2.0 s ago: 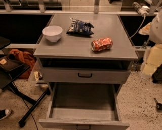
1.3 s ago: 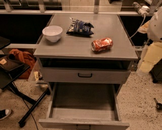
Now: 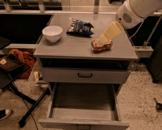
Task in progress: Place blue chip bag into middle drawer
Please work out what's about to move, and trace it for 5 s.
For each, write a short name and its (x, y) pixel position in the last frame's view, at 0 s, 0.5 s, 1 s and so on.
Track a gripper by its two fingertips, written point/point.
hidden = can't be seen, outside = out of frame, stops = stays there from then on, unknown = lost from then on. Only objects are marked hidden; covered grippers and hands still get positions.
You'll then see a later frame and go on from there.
robot gripper with yellow fingers: (98, 45)/(99, 42) (96, 43)/(98, 40) (91, 36)/(92, 33) (83, 28)/(84, 25) (76, 27)/(77, 25) (72, 28)/(74, 25) (72, 28)/(74, 25) (69, 30)/(71, 27) (68, 32)/(70, 28) (68, 34)/(70, 29) (69, 33)/(71, 29)

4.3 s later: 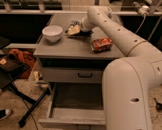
blue chip bag: (79, 28) (79, 27) (79, 27) (80, 25) (84, 23) (88, 21) (92, 19) (96, 20) (99, 29) (99, 39) (98, 46)
robot gripper with yellow fingers: (68, 34)/(70, 28) (69, 33)/(71, 29) (70, 32)/(71, 29) (72, 31)/(73, 28) (77, 28)/(78, 26) (81, 26)/(82, 24) (85, 25)/(86, 23) (87, 27)/(88, 25) (90, 36)/(91, 34) (92, 46)/(93, 44) (92, 53)/(92, 50)

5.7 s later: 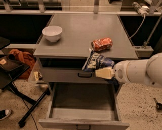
blue chip bag: (100, 67) (99, 81) (97, 95) (93, 97) (90, 100) (87, 102) (85, 102) (84, 102) (83, 103) stops
robot gripper with yellow fingers: (95, 74)/(95, 71) (93, 86)/(93, 84) (91, 99)/(91, 96) (88, 101)/(88, 98) (85, 103)/(85, 101) (82, 104)/(83, 102) (80, 104)/(81, 102) (80, 104)/(81, 102) (82, 104)/(83, 101) (83, 103)/(84, 100) (85, 101)/(86, 99)

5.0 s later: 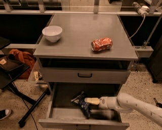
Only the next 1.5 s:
robot gripper with yellow fingers: (85, 101)/(86, 99) (89, 99)/(90, 97) (96, 98)/(96, 96) (100, 98)/(101, 96)

